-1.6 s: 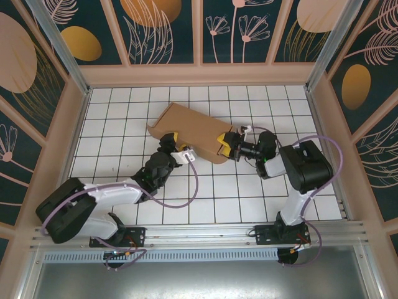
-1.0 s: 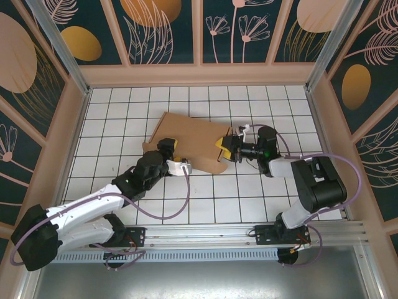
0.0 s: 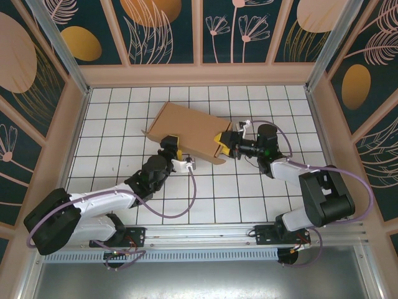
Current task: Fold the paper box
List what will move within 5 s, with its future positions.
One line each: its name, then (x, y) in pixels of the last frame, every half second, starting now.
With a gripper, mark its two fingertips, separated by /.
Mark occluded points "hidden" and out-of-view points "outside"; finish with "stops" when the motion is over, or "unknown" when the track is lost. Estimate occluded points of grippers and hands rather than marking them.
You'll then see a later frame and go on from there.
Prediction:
brown cardboard box: (188, 132) (185, 134) (184, 138) (184, 143) (183, 159) (185, 168) (187, 169) stops
robot's left gripper: (177, 137)/(179, 150) (177, 137)/(178, 149) (175, 136)/(176, 143) (175, 135)/(176, 145) (175, 158)/(176, 170) (180, 163)/(181, 175) (183, 157)/(185, 174) (183, 145)/(186, 169) (178, 132)/(186, 157) (167, 126)/(181, 133) (172, 146)/(172, 146)
robot's right gripper: (215, 139)/(216, 145) (214, 140)/(215, 147) (214, 140)/(215, 148) (237, 126)/(248, 135) (240, 122)/(250, 125) (202, 138)/(207, 138) (195, 157)/(197, 157) (198, 155)/(201, 155) (206, 136)/(213, 136) (218, 120)/(218, 120) (200, 137)/(200, 137)

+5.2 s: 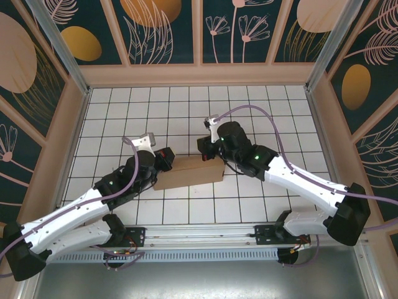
robot's left gripper: (171, 149)/(171, 149) (171, 158)/(171, 158) (172, 158)/(172, 158) (172, 158)/(172, 158) (172, 158)/(172, 158) (173, 159)/(173, 159) (174, 158)/(174, 158) (175, 158)/(175, 158) (175, 158)/(175, 158) (173, 159)/(173, 159) (146, 158)/(146, 158)
robot's right gripper: (198, 141)/(198, 141) (194, 149)/(195, 149) (202, 151)/(206, 149) (217, 156)/(224, 154) (218, 157)/(228, 155) (217, 159)/(226, 158) (216, 159)/(223, 159) (220, 149)/(228, 148) (194, 159)/(195, 159) (192, 163)/(192, 163) (192, 163)/(192, 163)

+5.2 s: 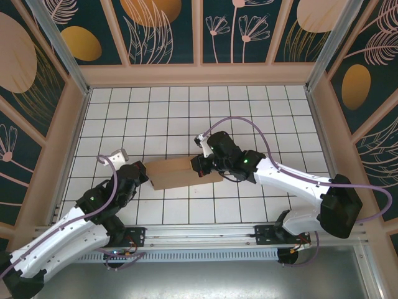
brown cardboard box: (186, 173) (187, 172) (187, 171) (187, 171) (187, 171) (187, 171) (187, 171) (187, 173) (192, 173) (198, 169) (202, 164)
robot's left gripper: (140, 163)/(140, 163) (140, 165)/(140, 165) (145, 163)/(145, 163) (138, 157)/(138, 157) (133, 149)/(145, 147) (128, 147)/(148, 148) (116, 152)/(133, 147) (132, 144)/(144, 146) (144, 148)/(158, 160) (151, 146)/(165, 156) (160, 151)/(168, 158)
robot's right gripper: (192, 163)/(192, 163) (191, 163)/(191, 163) (192, 163)/(192, 163) (190, 160)/(191, 160) (198, 146)/(206, 142) (228, 161)/(235, 149) (227, 159)/(230, 154) (226, 156)/(226, 156) (230, 151)/(230, 151) (240, 144)/(240, 144) (243, 142)/(243, 142)

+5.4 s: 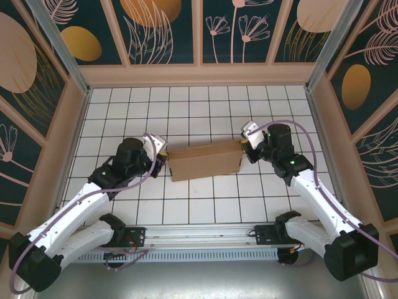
brown cardboard box: (205, 160) (205, 156) (205, 151) (205, 149) (206, 150) (206, 151) (205, 152) (203, 152) (202, 153) (202, 161) (201, 169)
robot's left gripper: (165, 154)/(166, 154) (165, 148)/(165, 148) (167, 142)/(167, 142) (168, 139)/(168, 139) (168, 142)/(168, 142) (169, 142)/(169, 142) (168, 144)/(168, 144) (164, 144)/(165, 144) (164, 144)/(164, 144) (162, 148)/(162, 148) (162, 155)/(162, 155)
robot's right gripper: (243, 141)/(243, 141) (242, 139)/(242, 139) (242, 133)/(242, 133) (242, 129)/(242, 129) (242, 129)/(242, 129) (242, 131)/(242, 131) (242, 131)/(242, 131) (240, 132)/(240, 132) (239, 133)/(239, 133) (237, 142)/(237, 142) (238, 146)/(238, 146)

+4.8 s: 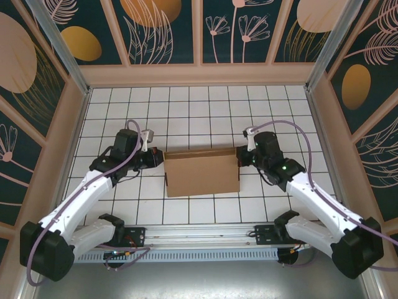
brown cardboard box: (202, 173) (200, 164) stops
robot's left gripper: (163, 156)/(163, 156) (161, 151)/(161, 151) (162, 154)/(162, 154) (161, 154)/(162, 154) (164, 156)/(164, 156) (163, 156)/(164, 156) (159, 156)/(167, 158) (167, 148)/(168, 148) (171, 156)/(171, 156) stops
robot's right gripper: (238, 149)/(238, 149) (238, 144)/(238, 144) (238, 149)/(239, 148) (234, 150)/(241, 145) (231, 133)/(231, 133) (223, 149)/(223, 149) (223, 150)/(223, 150) (222, 152)/(222, 152) (222, 153)/(222, 153) (223, 152)/(223, 152) (232, 146)/(233, 146)

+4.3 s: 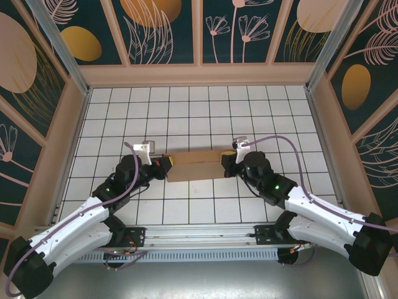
brown cardboard box: (200, 165) (200, 165) (200, 164) (200, 164) (198, 165) (197, 165) (196, 163) (192, 143) (190, 148) (190, 150) (191, 155)
robot's left gripper: (171, 158)/(171, 158) (171, 156)/(171, 156) (171, 156)/(171, 156) (171, 155)/(171, 155) (161, 152)/(169, 151) (151, 158)/(163, 156) (159, 156)/(164, 155) (155, 137)/(159, 135) (154, 145)/(157, 144) (152, 150)/(159, 147) (144, 157)/(161, 151)
robot's right gripper: (222, 154)/(223, 154) (231, 140)/(231, 140) (233, 152)/(233, 152) (234, 151)/(234, 151) (234, 150)/(238, 150) (232, 155)/(240, 155) (229, 153)/(233, 153) (225, 135)/(228, 135) (224, 141)/(227, 140) (221, 146)/(227, 146) (220, 151)/(234, 151)

